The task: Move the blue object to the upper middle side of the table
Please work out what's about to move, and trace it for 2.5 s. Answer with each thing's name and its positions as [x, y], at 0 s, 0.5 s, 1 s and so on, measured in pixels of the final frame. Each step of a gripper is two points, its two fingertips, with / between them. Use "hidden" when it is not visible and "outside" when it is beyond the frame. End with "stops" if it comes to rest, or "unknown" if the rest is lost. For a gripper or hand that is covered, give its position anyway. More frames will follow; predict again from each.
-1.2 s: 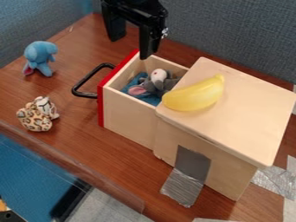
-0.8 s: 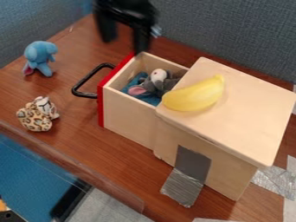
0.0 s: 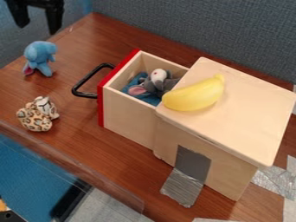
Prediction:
blue plush elephant: [40, 58] [41, 57] [49, 52] [64, 48] [108, 48] [153, 48]
black robot gripper: [23, 25]/[54, 33] [14, 41]/[42, 51] [28, 45]/[47, 51] [49, 47]/[61, 51] [93, 48]/[104, 52] [137, 49]/[148, 53]

